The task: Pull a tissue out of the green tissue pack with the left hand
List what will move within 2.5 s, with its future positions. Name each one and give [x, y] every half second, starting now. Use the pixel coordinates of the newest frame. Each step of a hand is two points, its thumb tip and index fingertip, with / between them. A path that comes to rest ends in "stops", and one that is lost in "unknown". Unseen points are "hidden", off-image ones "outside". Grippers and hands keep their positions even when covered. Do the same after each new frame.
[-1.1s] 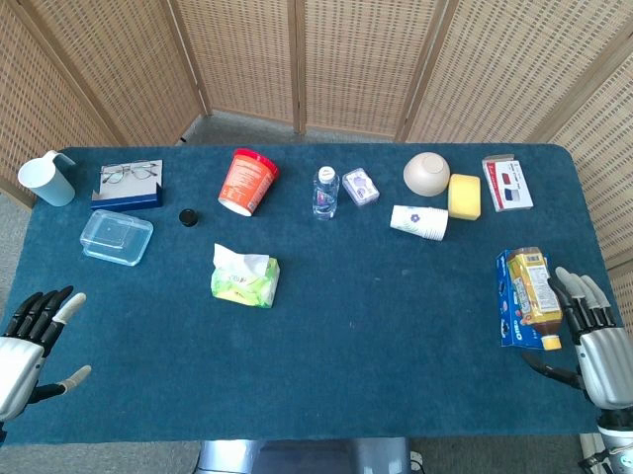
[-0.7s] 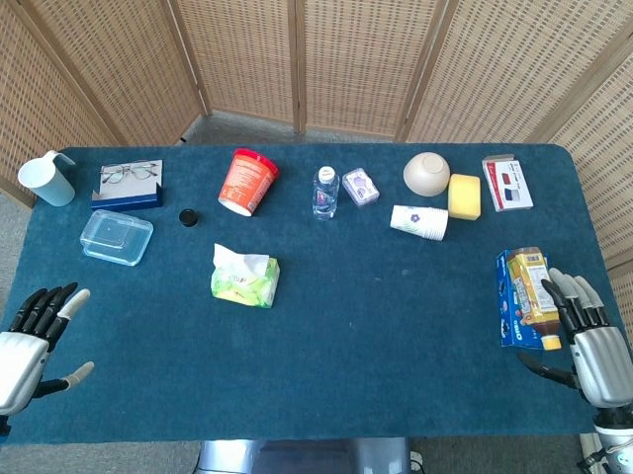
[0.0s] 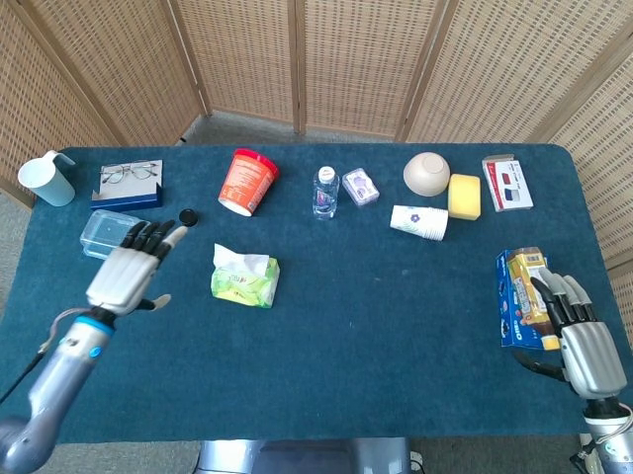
white tissue: [238, 262] [238, 262] hidden [230, 263] [204, 283] [155, 313]
left robot hand: [169, 297]/[185, 229] [222, 278]/[237, 232] [240, 256]/[244, 250] [222, 258]/[229, 250] [184, 280]/[191, 272] [139, 320]/[143, 314]

